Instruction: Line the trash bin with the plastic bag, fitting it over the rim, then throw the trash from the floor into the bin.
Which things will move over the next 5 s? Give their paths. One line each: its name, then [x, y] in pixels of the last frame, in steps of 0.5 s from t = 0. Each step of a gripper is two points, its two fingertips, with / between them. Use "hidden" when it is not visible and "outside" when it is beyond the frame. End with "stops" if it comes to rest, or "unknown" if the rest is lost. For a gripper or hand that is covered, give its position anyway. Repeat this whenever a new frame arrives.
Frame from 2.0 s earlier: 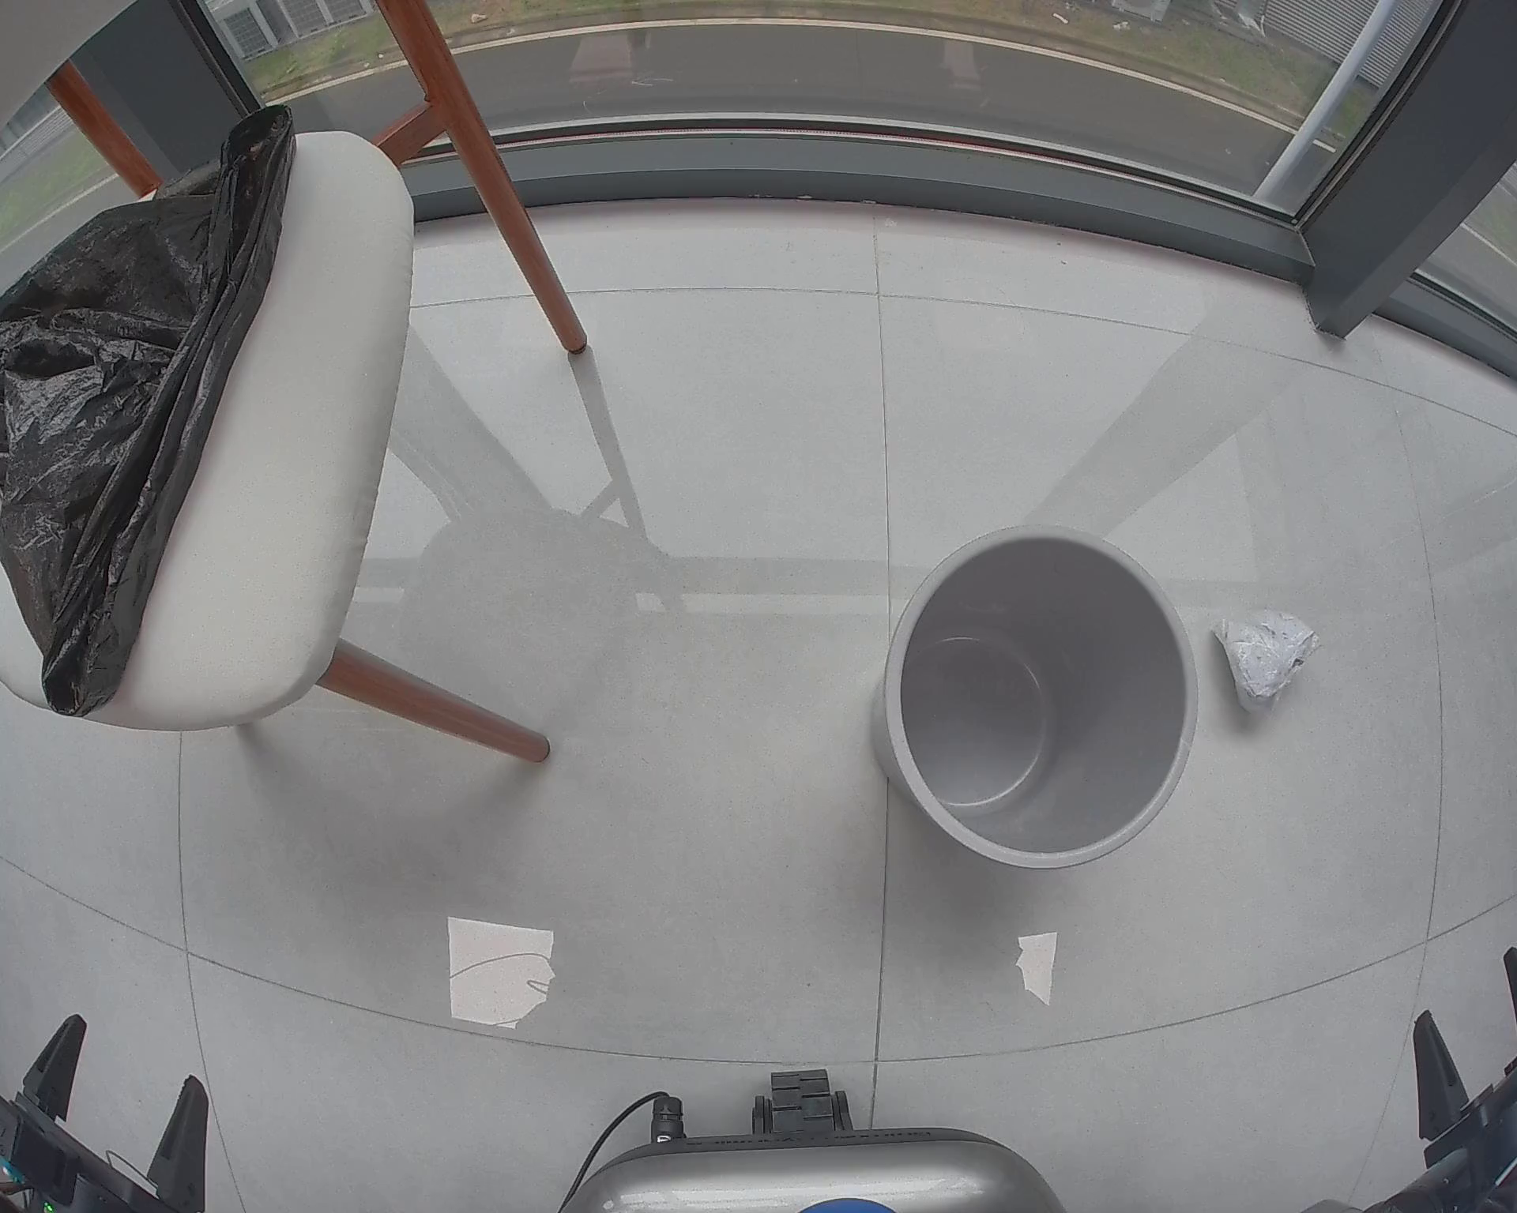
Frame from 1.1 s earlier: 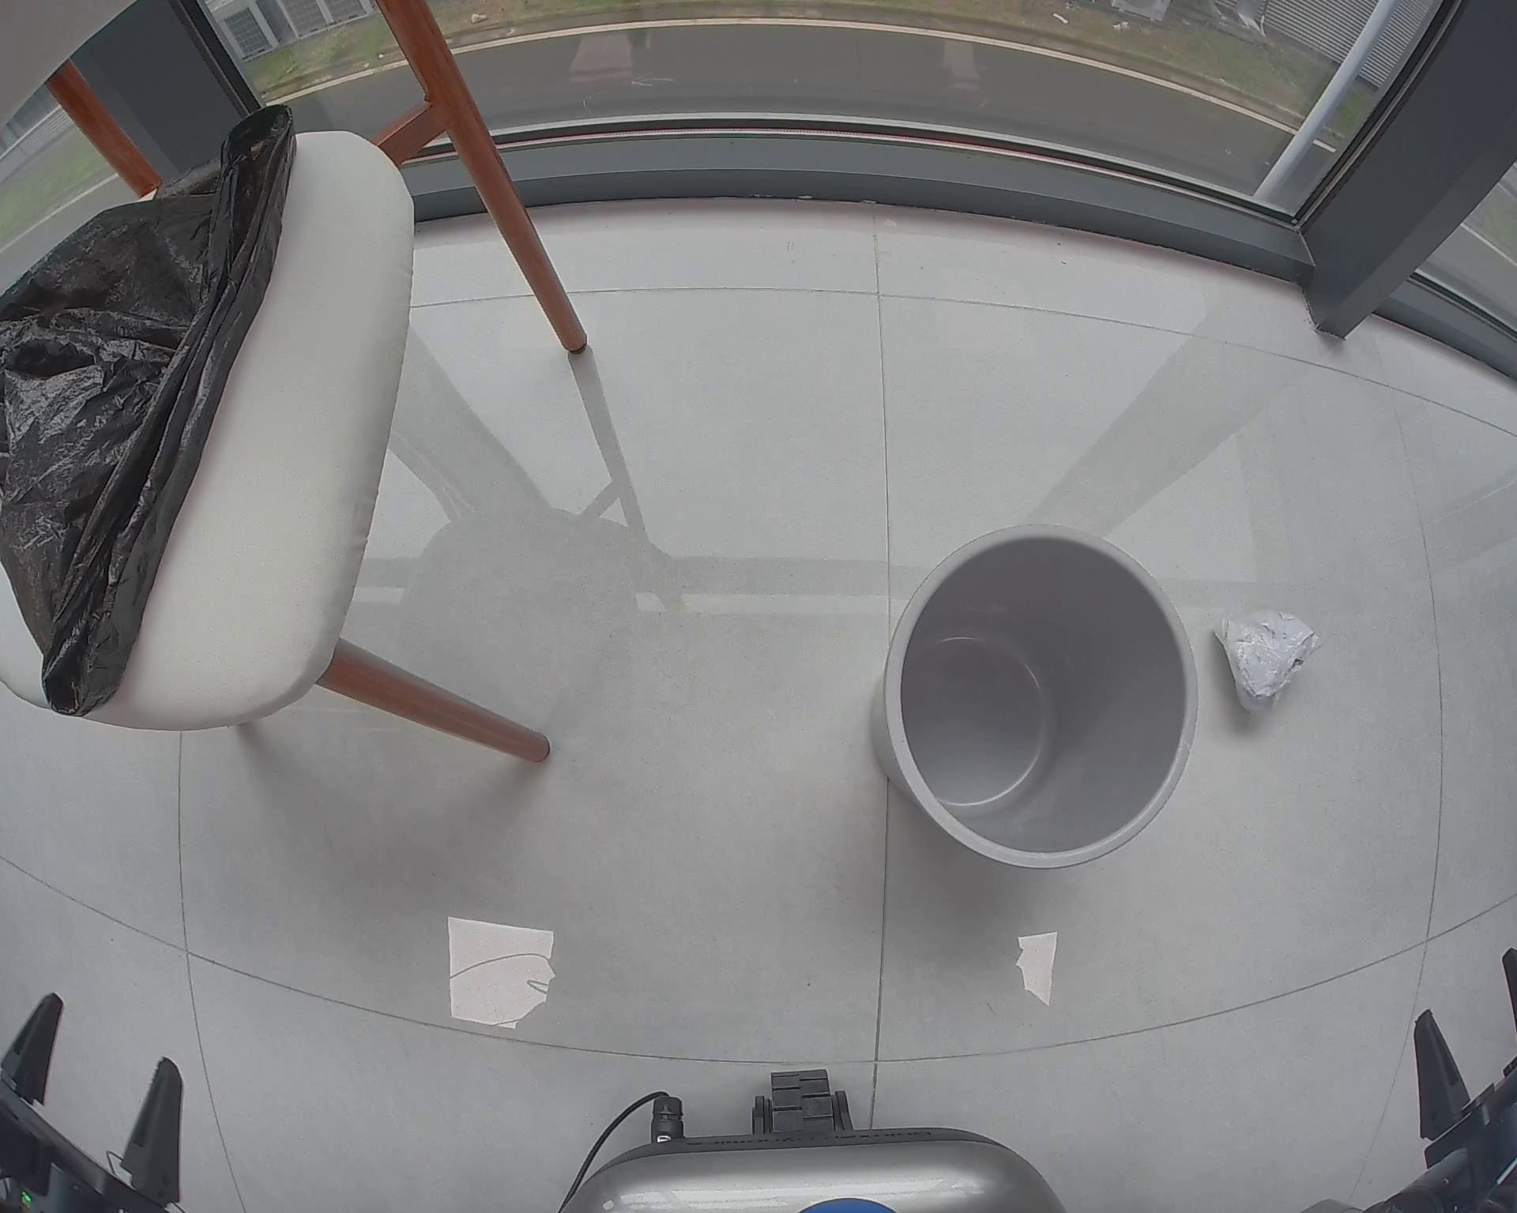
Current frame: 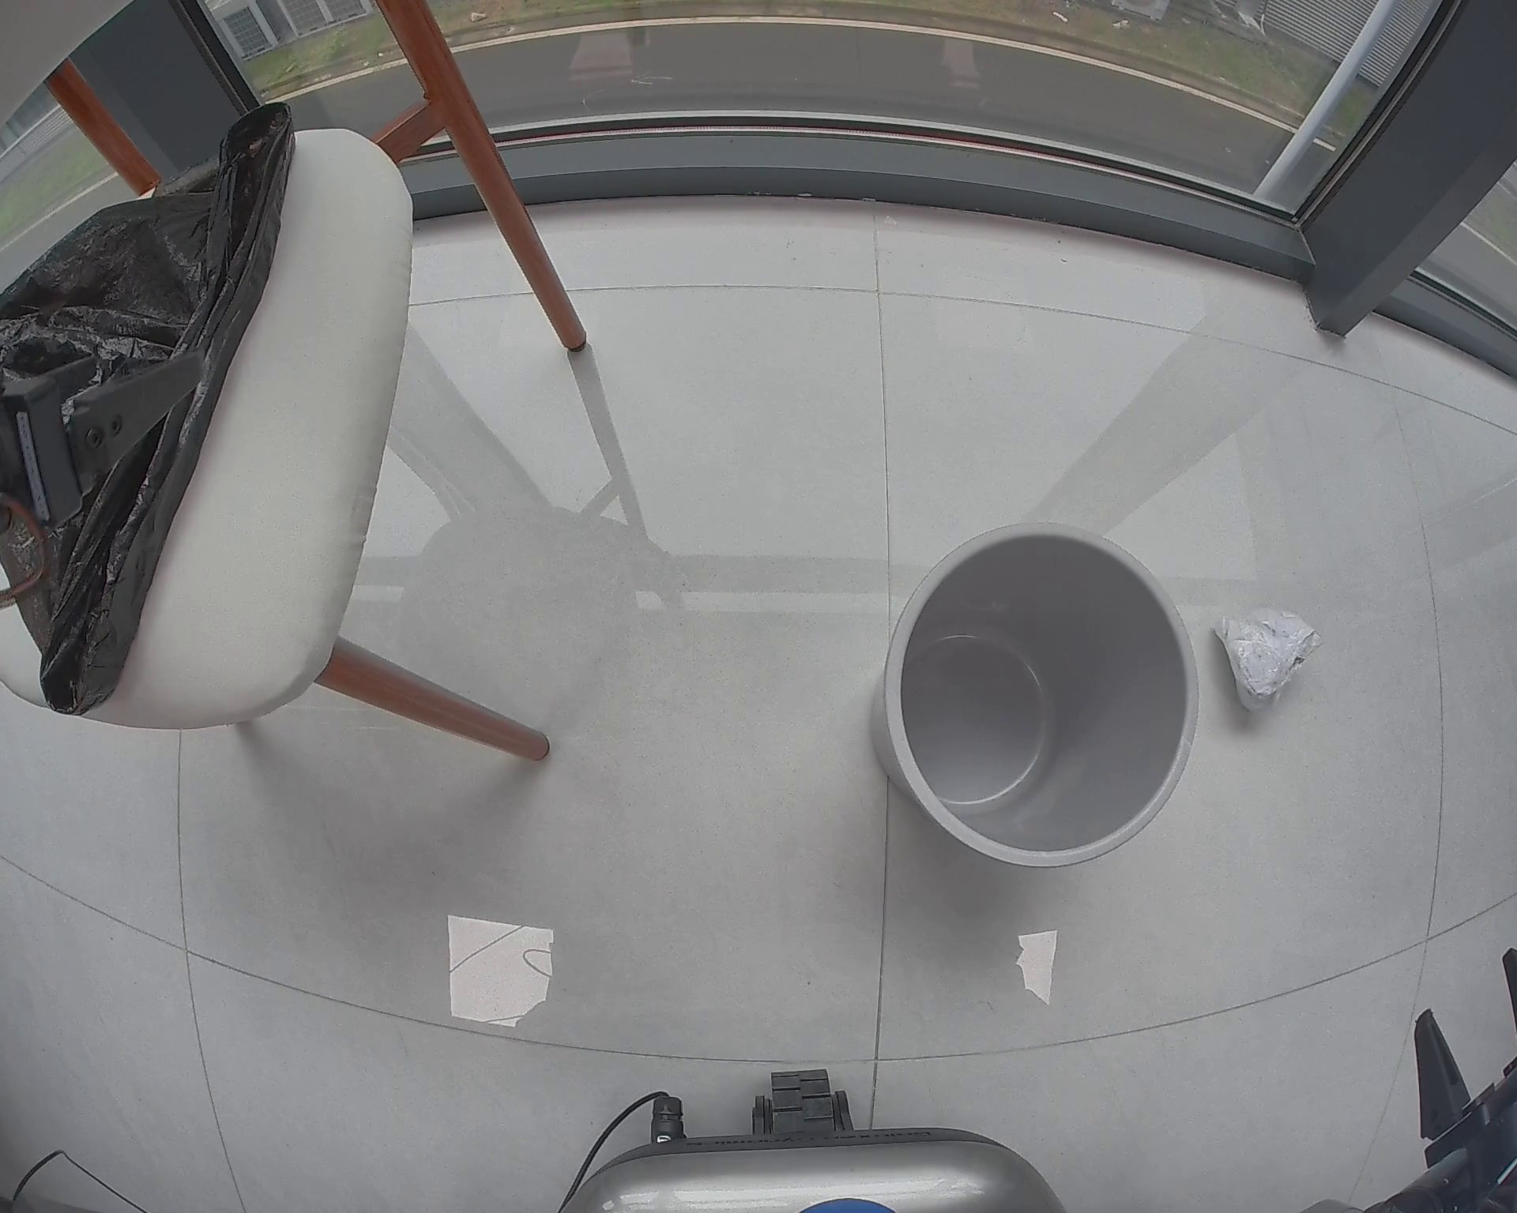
black plastic bag: [126, 391] [126, 391] [126, 391] [77, 545] [28, 699] [96, 741] [164, 783] [233, 807] [306, 753] [379, 699] [423, 630]
robot's left gripper: [90, 367]/[194, 359] [153, 357]/[263, 352] [206, 372]/[212, 372] [133, 372]/[138, 370] outside outside [5, 695]/[5, 695] [1, 595]/outside [102, 477]/[104, 475] [198, 520]/[201, 521] [275, 401]/[280, 400]

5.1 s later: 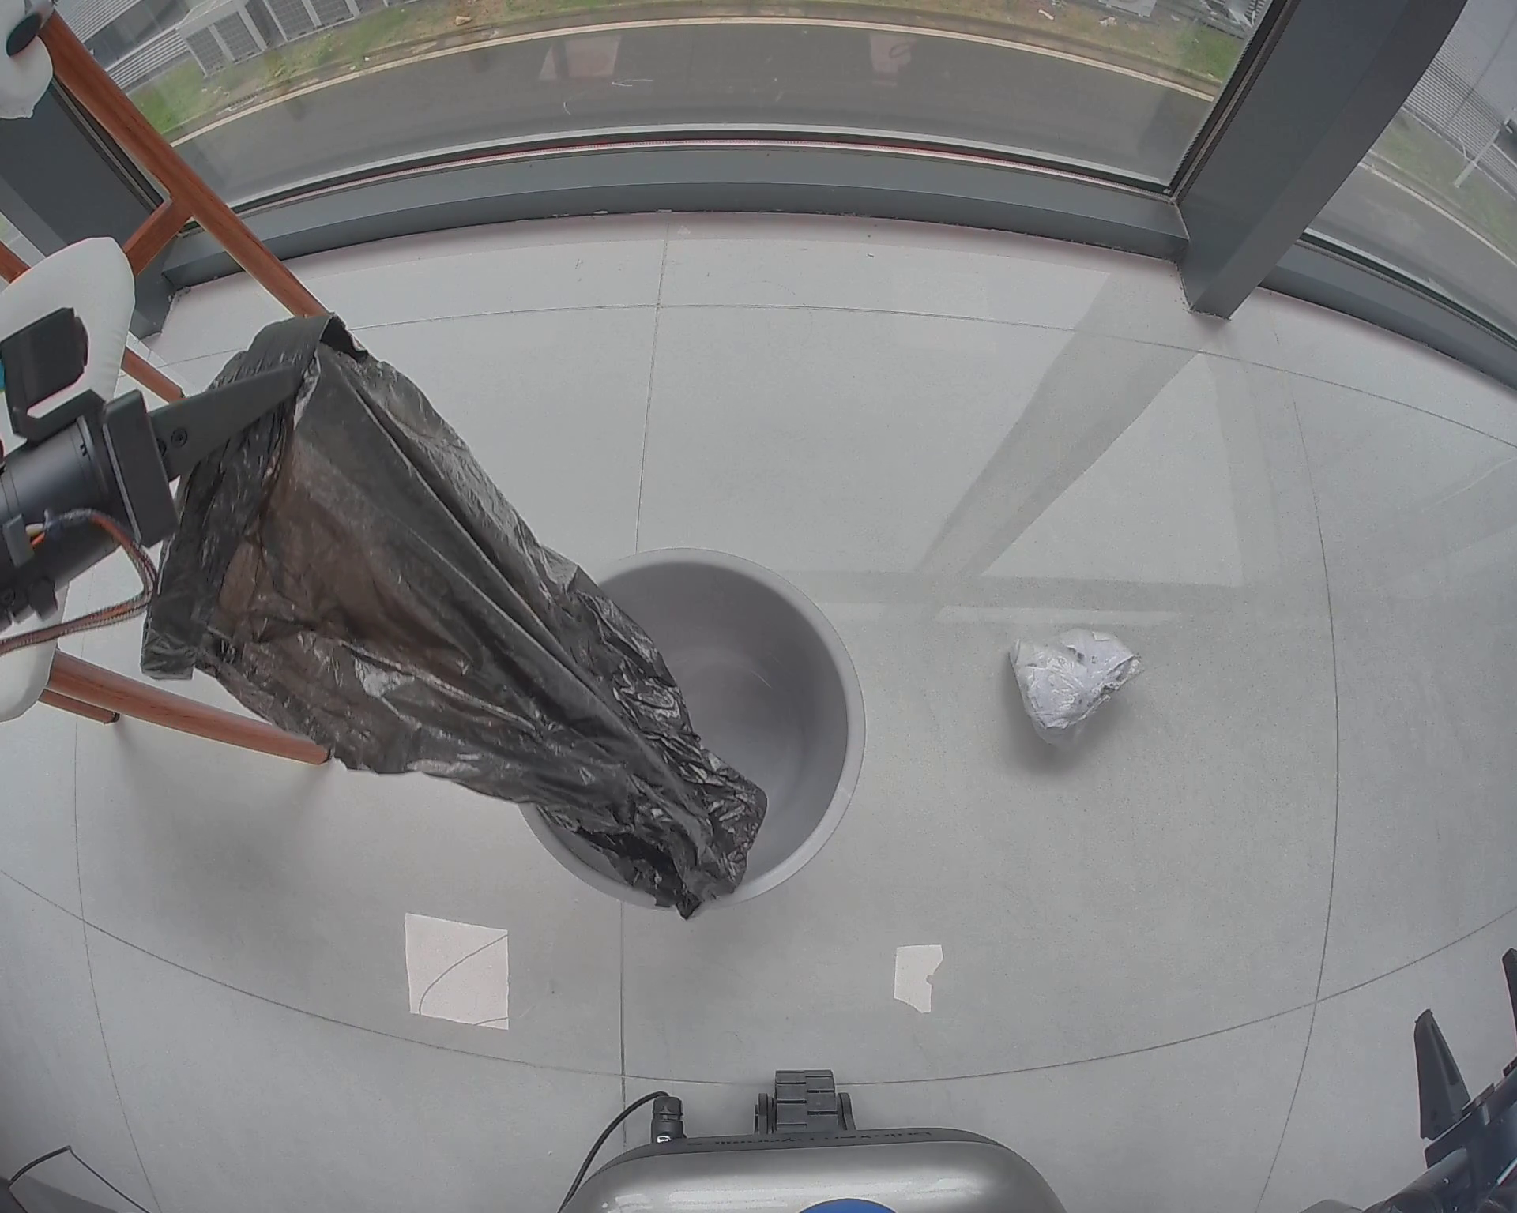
black plastic bag: [431, 616] [480, 596] [517, 616] [562, 623] [711, 666] [814, 676] [911, 696] [995, 699] [932, 692] [945, 672] [948, 667]
robot's left gripper: [284, 375]/[289, 374] [339, 393]/[344, 392] [395, 483]/[400, 483] [437, 494]/[443, 495] [616, 586]/[623, 589] [721, 582]/[730, 586] [946, 641]/[956, 648] [972, 779]/[978, 789] [889, 723]/[894, 732] [880, 663]/[885, 673] [908, 638]/[914, 648]
robot's right gripper: [1428, 1017]/[1508, 961] [1428, 1017]/[1507, 961] [1428, 1017]/[1508, 961] [1428, 1017]/[1507, 961] [1428, 1017]/[1507, 961] [1428, 1017]/[1507, 961] [1428, 1016]/[1508, 961] [1425, 1020]/[1508, 957] outside [1426, 677]/[1434, 690] [1083, 493]/[1191, 560]

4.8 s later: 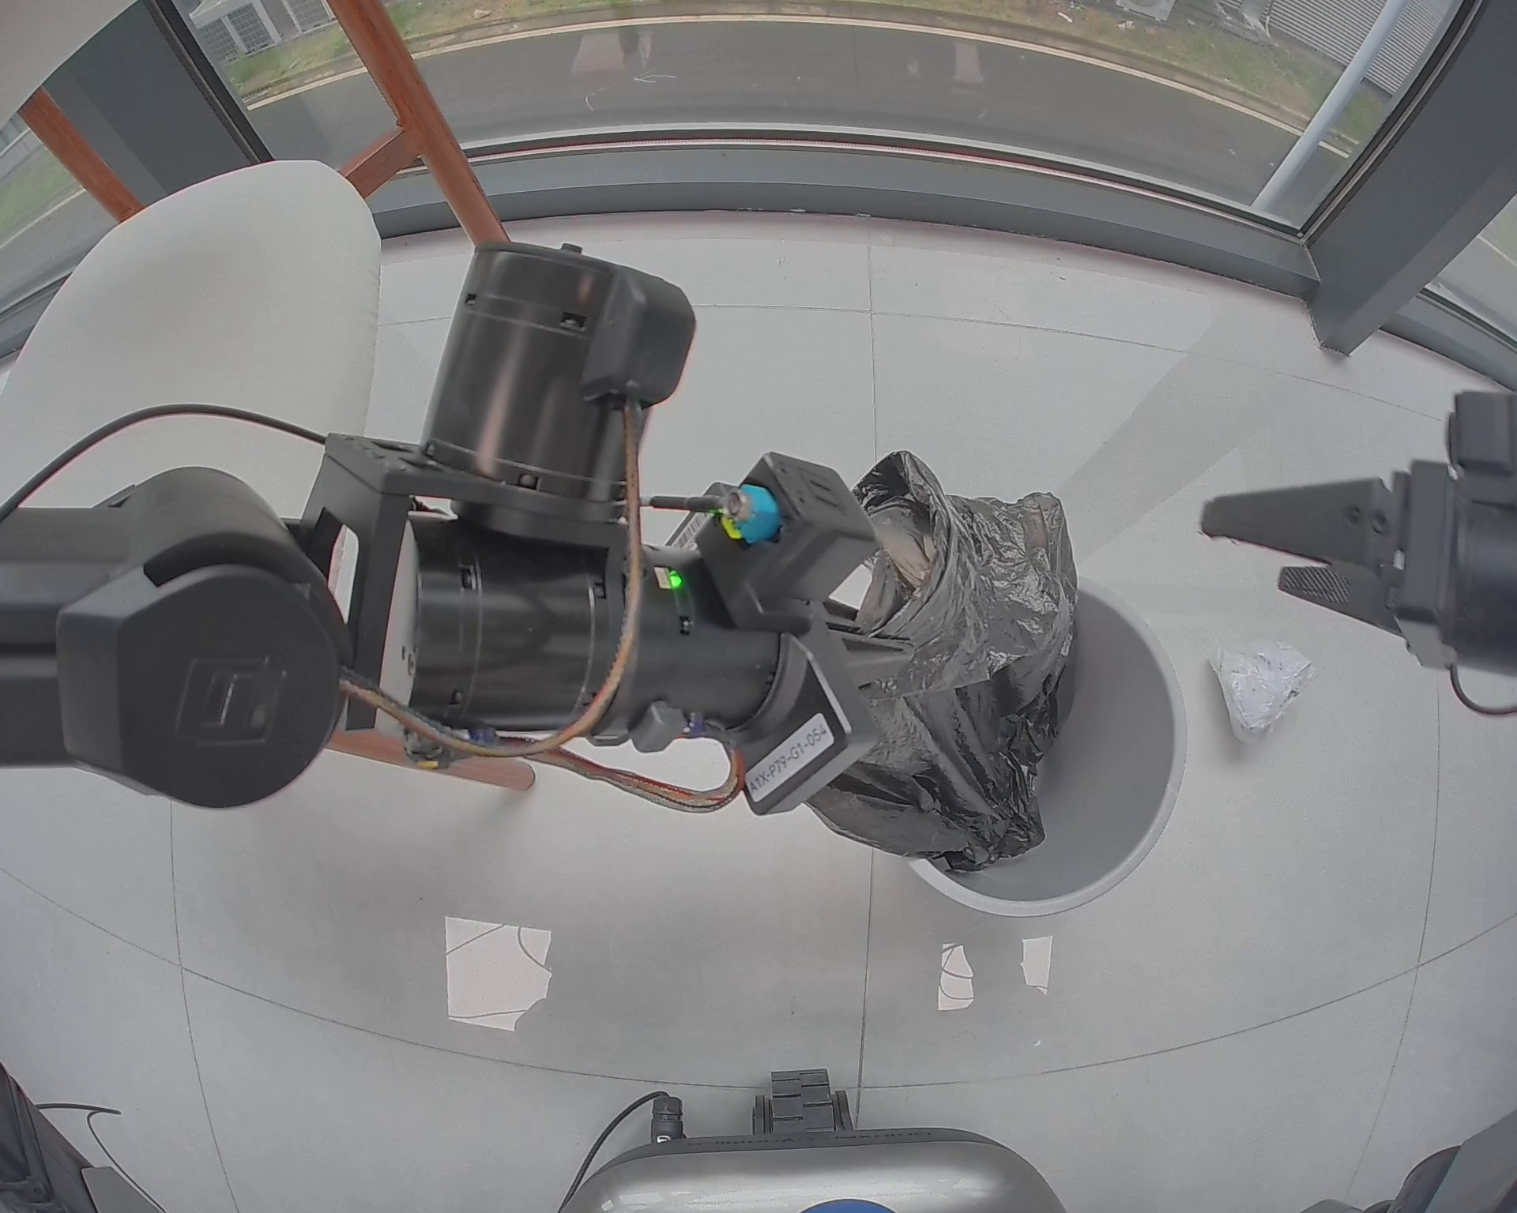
black plastic bag: [948, 668] [948, 666] [945, 672] [948, 678] [954, 676] [967, 667] [970, 664] [983, 667] [991, 668] [995, 677] [1010, 692]
robot's left gripper: [893, 642]/[898, 652] [923, 645]/[929, 654] [923, 693]/[928, 702] [921, 697]/[927, 707] [917, 683]/[922, 692] [920, 683]/[925, 692] [918, 690]/[924, 699] [885, 630]/[929, 694] [812, 548]/[975, 672] [712, 718]/[915, 732] [701, 809]/[902, 752]
robot's right gripper: [1219, 509]/[1291, 575] [967, 493]/[1092, 546] [928, 526]/[1058, 570] [963, 635]/[1092, 644] [972, 661]/[1100, 657] [977, 653]/[1078, 650] [1023, 650]/[1030, 650] [1036, 637]/[1042, 636] [1056, 563]/[1062, 562] [1120, 673]/[1126, 672] [1188, 780]/[1193, 778]

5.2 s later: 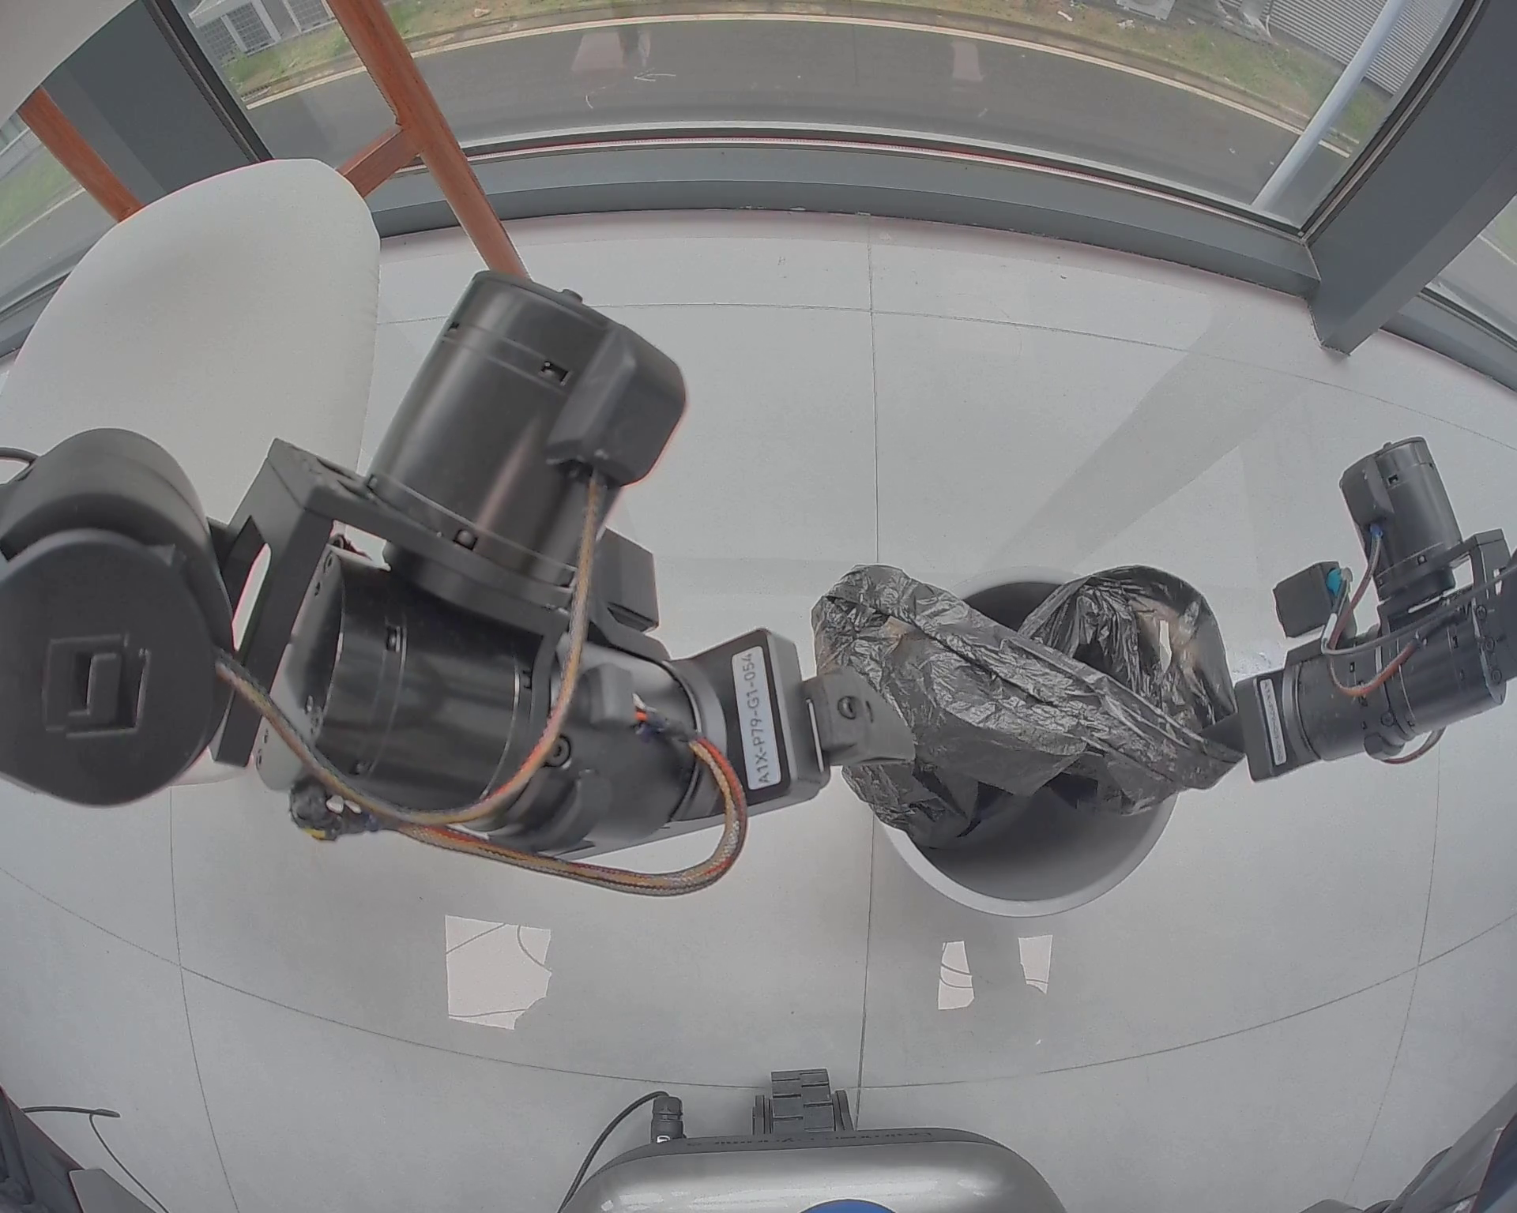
black plastic bag: [1019, 699] [1021, 701] [1024, 703] [1021, 708] [1019, 711] [1019, 711] [1017, 708] [1011, 702] [1019, 714] [1049, 751] [1068, 783]
robot's left gripper: [701, 808]/[898, 750] [709, 814]/[904, 757] [798, 758]/[987, 683] [873, 728]/[1029, 662] [892, 653]/[1031, 583] [914, 669]/[1054, 602] [919, 706]/[1052, 647] [975, 677]/[981, 674] [882, 672]/[890, 669] [956, 795]/[964, 792] [923, 926]/[931, 923]
robot's right gripper: [1199, 743]/[1204, 742] [1196, 692]/[1201, 691] [1190, 759]/[1194, 758] [1143, 767]/[1147, 765] [1142, 769]/[1146, 767] [1141, 768]/[1146, 766] [1142, 767]/[1146, 764] [1144, 763]/[1149, 760] [1158, 774]/[1162, 771] [1173, 807]/[1177, 805] [1194, 849]/[1199, 847]

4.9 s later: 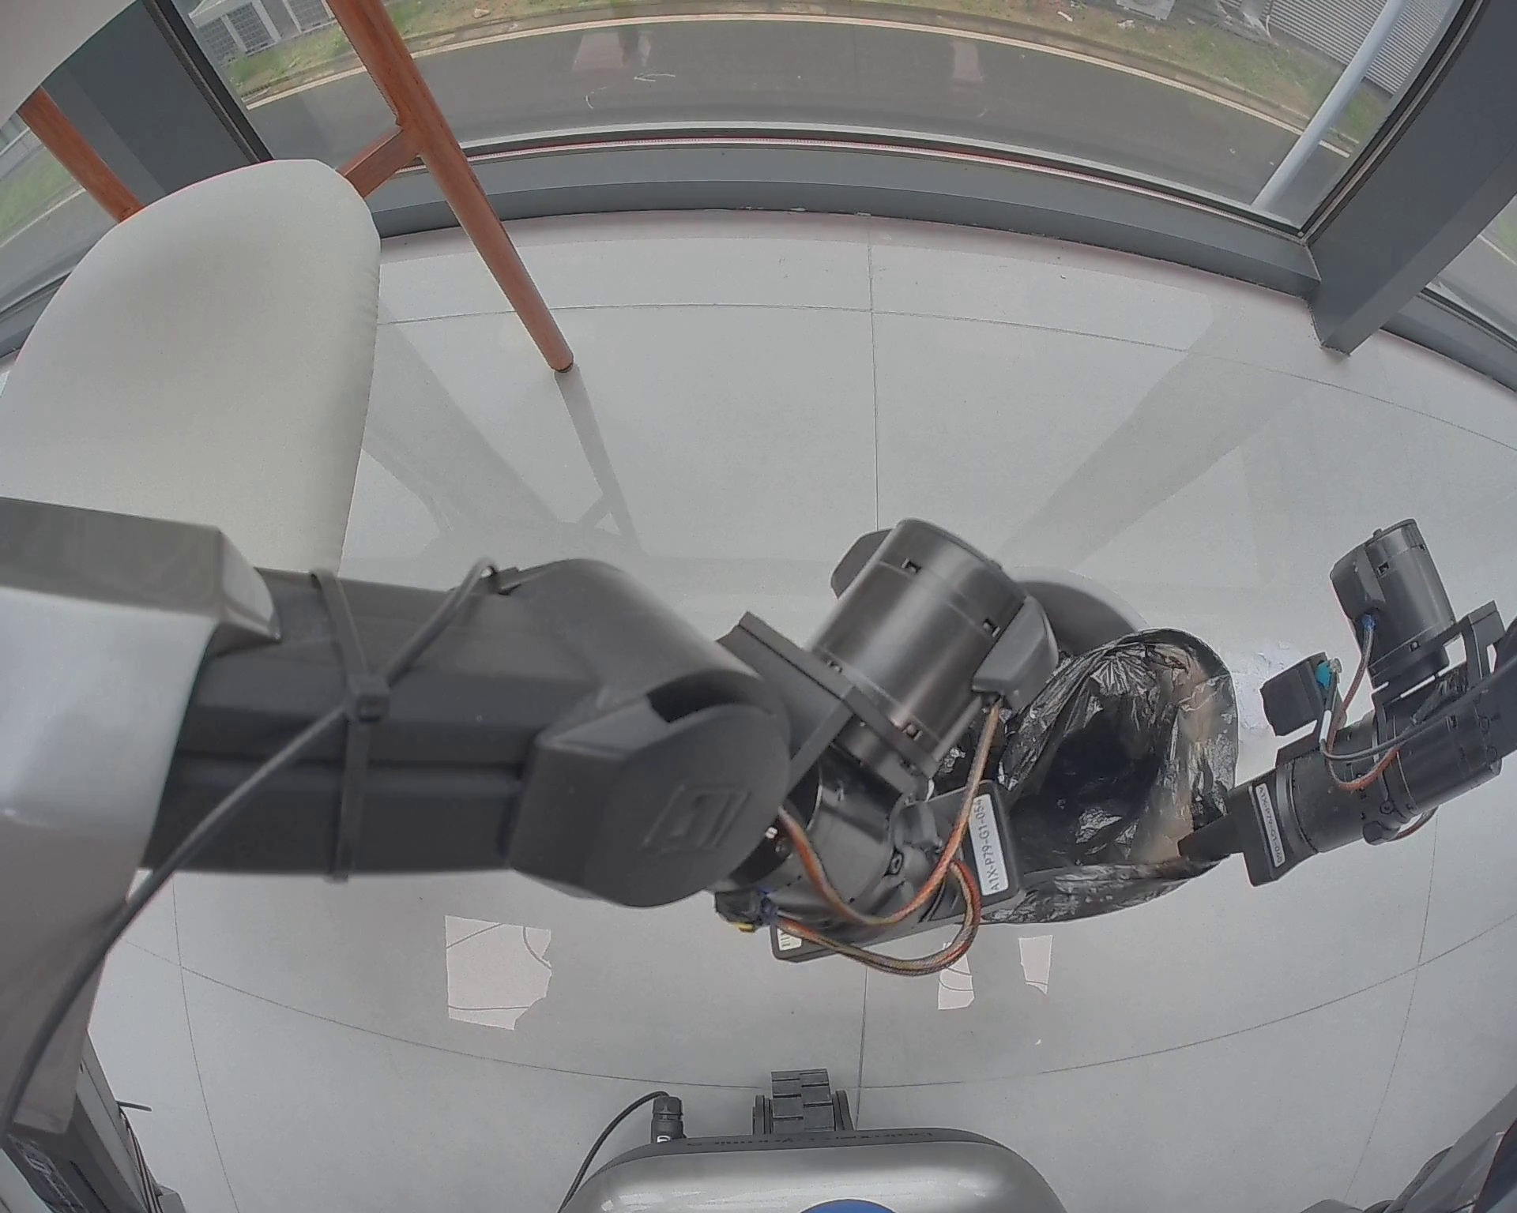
black plastic bag: [1067, 777] [1074, 806] [1090, 827] [1067, 831] [1045, 831] [1032, 815] [1019, 798] [1019, 798] [1014, 798] [1023, 782] [1031, 761]
robot's left gripper: [942, 903]/[951, 901] [906, 943]/[915, 941] [945, 947]/[954, 945] [953, 993]/[962, 992] [845, 1023]/[1010, 1000] [805, 987]/[970, 951] [803, 919]/[962, 846] [799, 910]/[957, 834] [793, 914]/[952, 840] stops
robot's right gripper: [1188, 846]/[1193, 844] [1213, 878]/[1217, 876] [1220, 915]/[1225, 912] [1221, 934]/[1227, 930] [1196, 981]/[1282, 917] [1174, 845]/[1265, 809] [1058, 817]/[1171, 850] [1009, 808]/[1121, 855] [1018, 781]/[1066, 795] [1047, 691]/[1052, 692] [1074, 594]/[1079, 596]

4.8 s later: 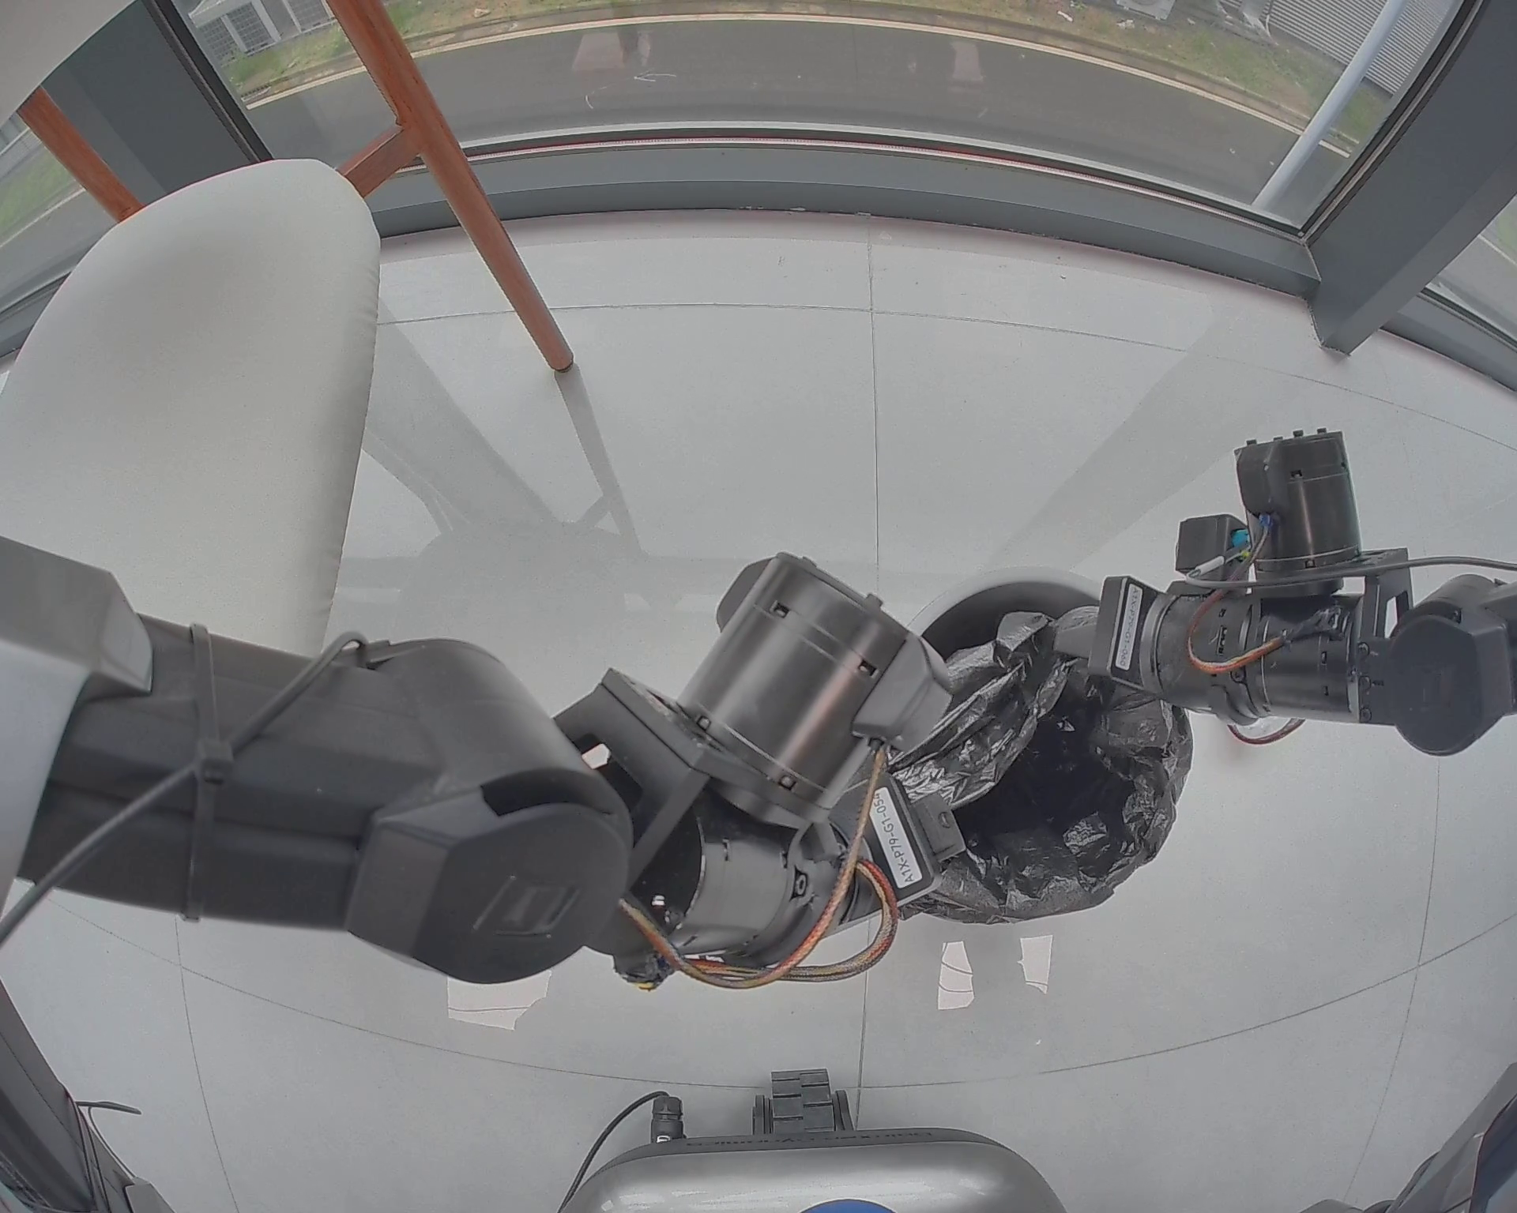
black plastic bag: [1029, 772] [1034, 745] [1038, 720] [1038, 710] [1036, 708] stops
robot's left gripper: [788, 918]/[948, 845] [788, 917]/[948, 844] [788, 918]/[947, 845] [787, 918]/[946, 844] [795, 905]/[954, 831] [802, 896]/[962, 821] [827, 863]/[983, 785] [833, 702]/[999, 696] [853, 560]/[989, 648] [859, 590]/[969, 690] [870, 602]/[927, 655]
robot's right gripper: [1063, 638]/[1068, 640] [1085, 504]/[1089, 507] [1075, 480]/[1078, 483] [1050, 450]/[1078, 469] [1031, 399]/[1117, 463] [977, 437]/[1067, 500] [934, 430]/[1022, 506] [1094, 343]/[1172, 444] [1214, 254]/[1277, 374] [1241, 237]/[1300, 362] [1248, 240]/[1305, 366]

